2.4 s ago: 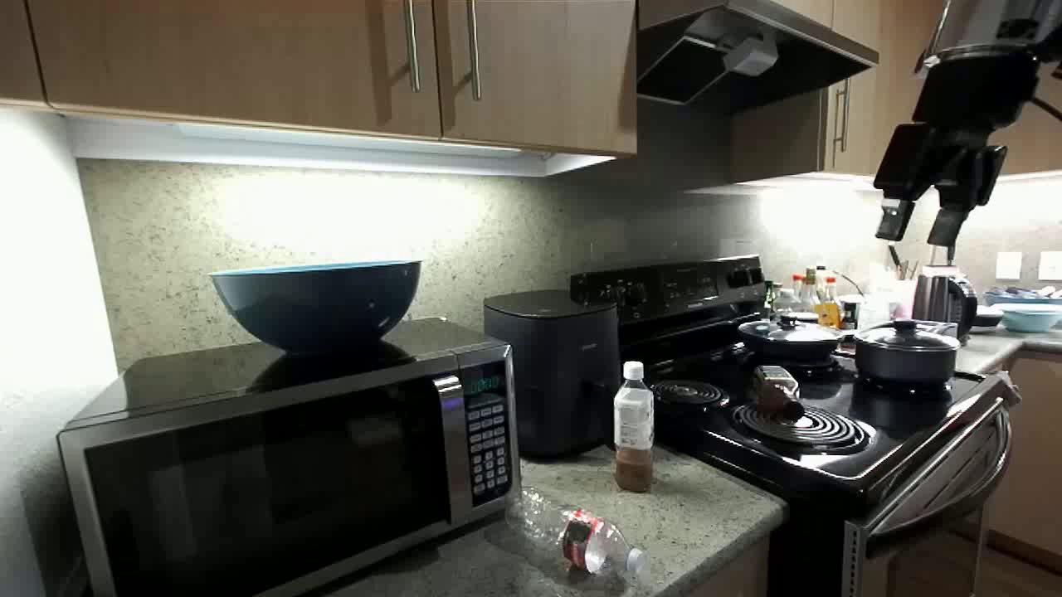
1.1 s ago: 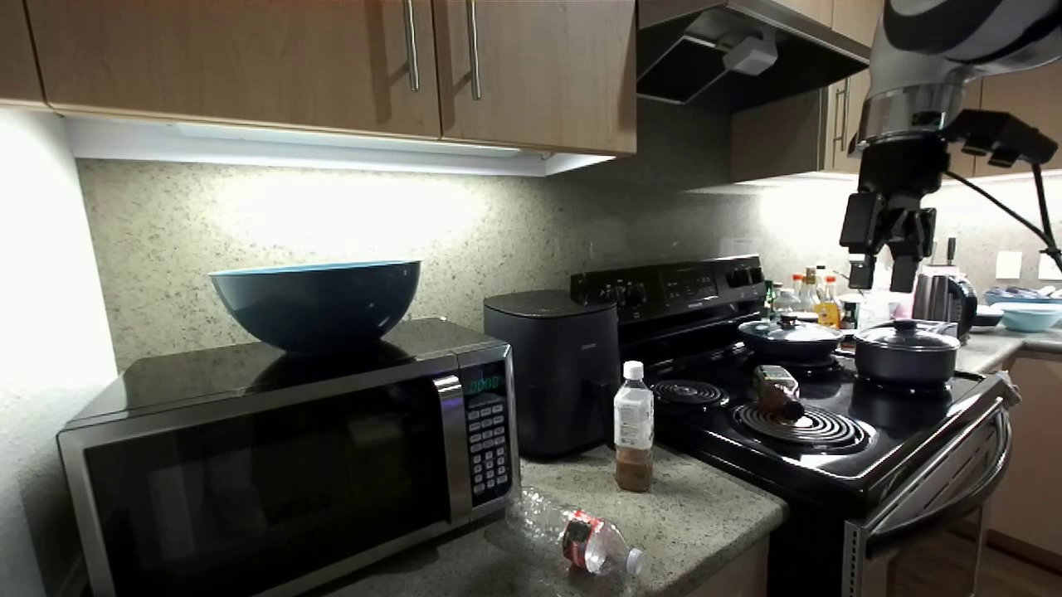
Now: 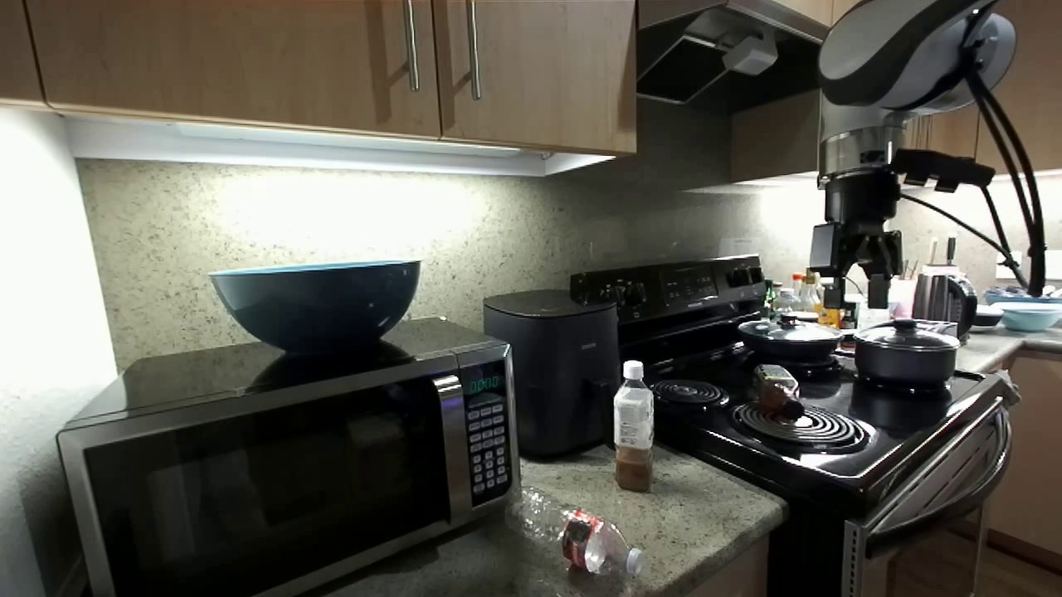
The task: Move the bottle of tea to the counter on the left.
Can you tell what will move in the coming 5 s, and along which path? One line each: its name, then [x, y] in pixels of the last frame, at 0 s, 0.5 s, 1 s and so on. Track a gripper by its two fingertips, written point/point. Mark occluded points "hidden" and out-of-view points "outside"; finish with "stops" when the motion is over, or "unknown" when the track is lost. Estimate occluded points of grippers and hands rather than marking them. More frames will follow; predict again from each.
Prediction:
gripper: [878, 310]/[836, 310] [865, 323]/[822, 326] [850, 323]/[810, 328] [829, 349]/[797, 353] [826, 368]/[795, 373] [815, 374]/[775, 376] [823, 388]/[771, 389] [827, 396]/[774, 397] [812, 414]/[775, 416] [803, 417]/[779, 419] [792, 395]/[768, 396]

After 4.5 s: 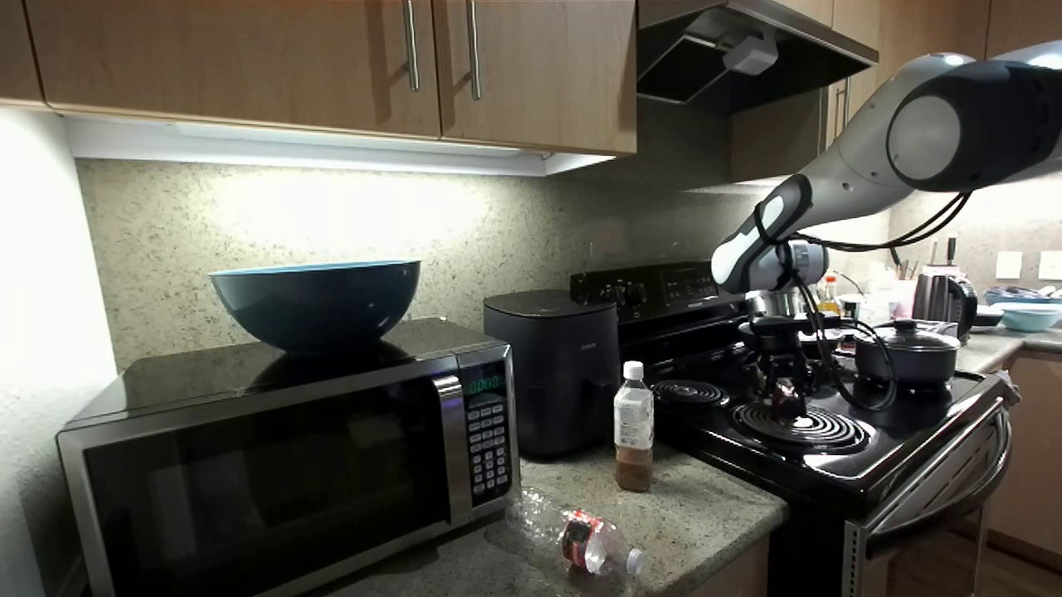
brown tea bottle: [775, 393] [760, 388] [755, 386] [750, 391] [741, 394] [734, 394] [730, 394] [726, 396] [718, 405] [707, 419] [701, 427]
gripper: [804, 418]/[779, 419] [793, 398]/[769, 399] [798, 375]/[774, 374] [799, 378]/[775, 379] [786, 372]/[766, 376] [780, 366]/[762, 373] [772, 362]/[754, 369] [752, 347]/[736, 355] [732, 342]/[717, 350] [723, 360]/[709, 368] [706, 379]/[696, 384]

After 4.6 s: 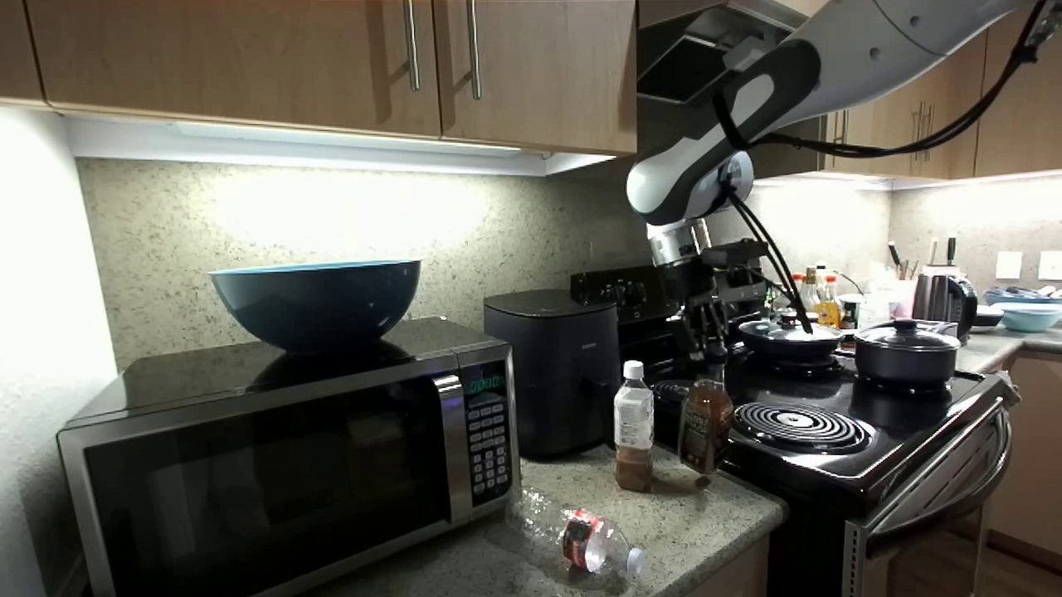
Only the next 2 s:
gripper: [721, 366]/[707, 373] [704, 381]/[694, 386] [708, 381]/[697, 387] [725, 371]/[706, 381] [724, 353]/[697, 365]

